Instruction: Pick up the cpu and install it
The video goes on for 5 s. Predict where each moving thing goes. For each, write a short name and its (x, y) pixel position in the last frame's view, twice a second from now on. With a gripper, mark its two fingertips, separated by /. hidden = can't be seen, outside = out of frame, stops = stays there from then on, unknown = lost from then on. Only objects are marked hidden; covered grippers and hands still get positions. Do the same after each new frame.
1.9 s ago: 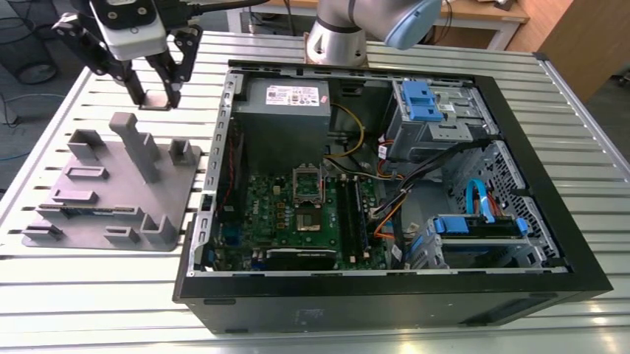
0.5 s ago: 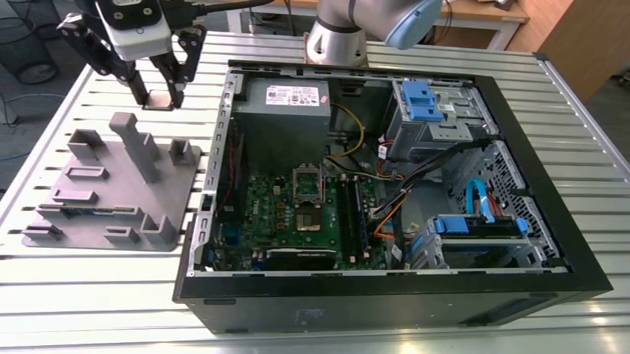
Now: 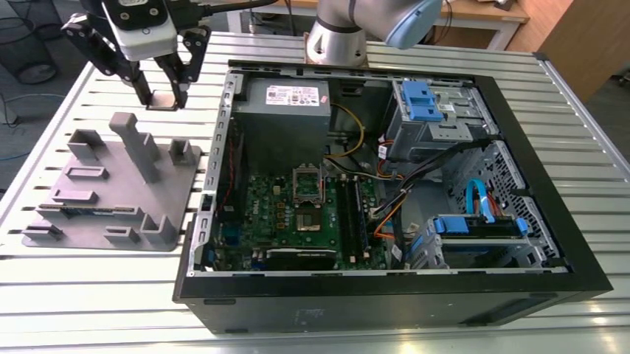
square silver CPU: (162, 100) (164, 100) (166, 100) (170, 100) (175, 101) (180, 101) (185, 101) (189, 101) (197, 102) (204, 102) (212, 102)
gripper: (182, 110)/(151, 109) (182, 110)/(151, 109) (185, 110)/(154, 109) (190, 110)/(159, 109) (195, 110)/(164, 109) (199, 110)/(168, 109) (203, 111)/(172, 109) (207, 111)/(176, 109) (213, 111)/(182, 109) (222, 111)/(192, 109) (230, 111)/(200, 110)

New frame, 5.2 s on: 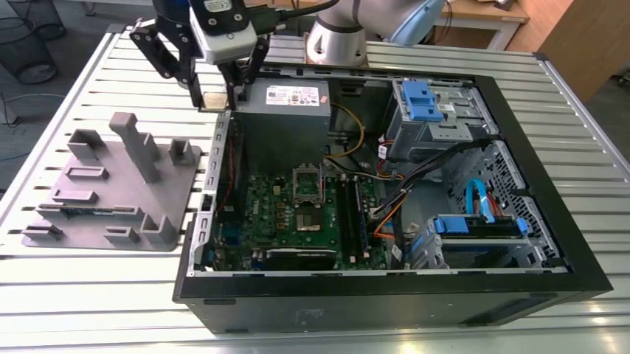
square silver CPU: (215, 102) (221, 102) (226, 102) (231, 102) (235, 102) (240, 103) (244, 103) (248, 103) (252, 103) (256, 103) (259, 103)
gripper: (233, 111)/(203, 110) (239, 111)/(209, 110) (244, 111)/(214, 110) (248, 111)/(218, 110) (252, 111)/(222, 110) (257, 111)/(227, 110) (261, 111)/(231, 110) (265, 111)/(235, 110) (269, 111)/(239, 110) (272, 112)/(242, 110) (276, 112)/(246, 110)

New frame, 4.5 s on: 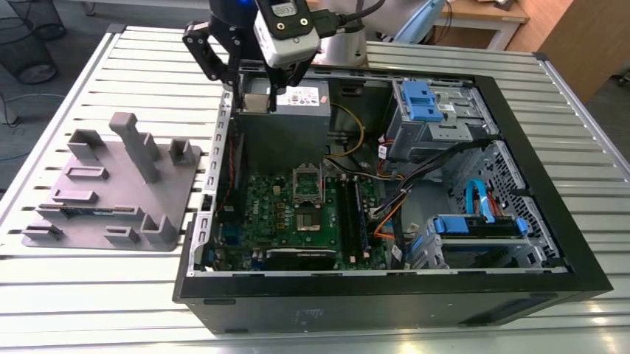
square silver CPU: (256, 103) (259, 103) (262, 103) (266, 104) (268, 104) (272, 104) (275, 104) (278, 104) stops
gripper: (272, 112)/(242, 110) (276, 112)/(246, 110) (279, 112)/(249, 110) (283, 112)/(253, 110) (286, 112)/(256, 110) (289, 112)/(259, 110) (292, 112)/(262, 110) (295, 112)/(265, 110) stops

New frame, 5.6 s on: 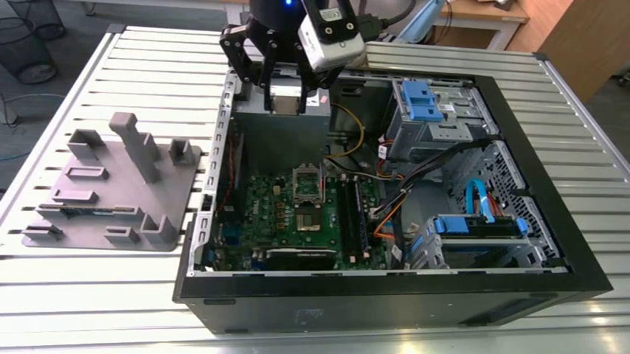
square silver CPU: (285, 105) (289, 107) (293, 108) (297, 110) (301, 111) (302, 118) (302, 128) (302, 136) (303, 143) (305, 148) (308, 153)
gripper: (301, 113)/(272, 111) (301, 113)/(272, 111) (303, 113)/(274, 112) (312, 114)/(283, 112) (317, 115)/(288, 114) (318, 123)/(289, 121) (318, 135)/(289, 134) (318, 144)/(289, 142) (319, 151)/(290, 149) (322, 155)/(293, 154) (325, 161)/(296, 160)

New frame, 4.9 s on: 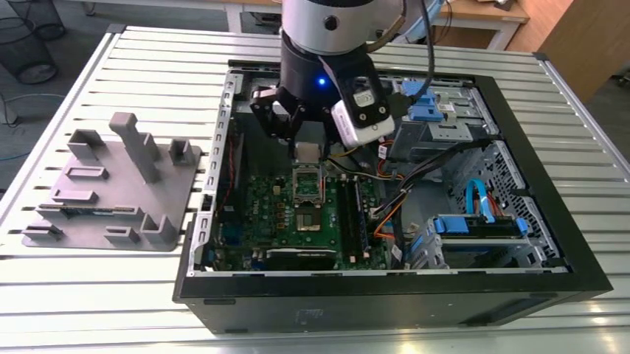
square silver CPU: (308, 152) (309, 157) (309, 159) (309, 160) (309, 160) (309, 161) (309, 165) (308, 169) (307, 174) (307, 177) (307, 179)
gripper: (324, 160)/(296, 159) (325, 164)/(297, 163) (325, 167)/(297, 166) (325, 167)/(297, 166) (325, 167)/(297, 166) (325, 168)/(297, 167) (325, 171)/(297, 170) (324, 175)/(297, 174) (324, 180)/(297, 180) (323, 185)/(297, 184) (323, 189)/(297, 188)

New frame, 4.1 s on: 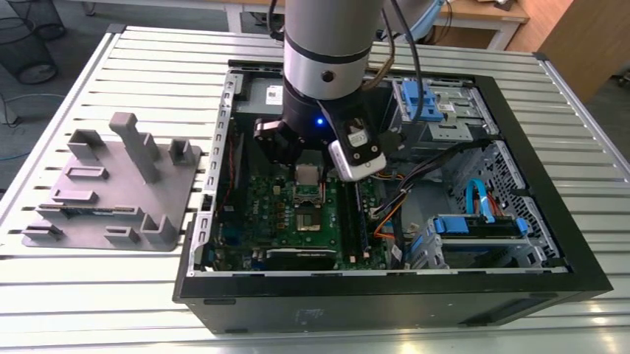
square silver CPU: (307, 175) (307, 177) (307, 180) (306, 182) (306, 184) (306, 186) (306, 190) (306, 193) (305, 198) (305, 202) (306, 204)
gripper: (324, 181)/(297, 181) (323, 186)/(297, 185) (323, 190)/(297, 189) (323, 190)/(297, 190) (323, 191)/(297, 190) (323, 193)/(297, 193) (323, 196)/(297, 196) (322, 200)/(297, 200) (322, 204)/(297, 204) (321, 208)/(297, 207) (321, 210)/(297, 209)

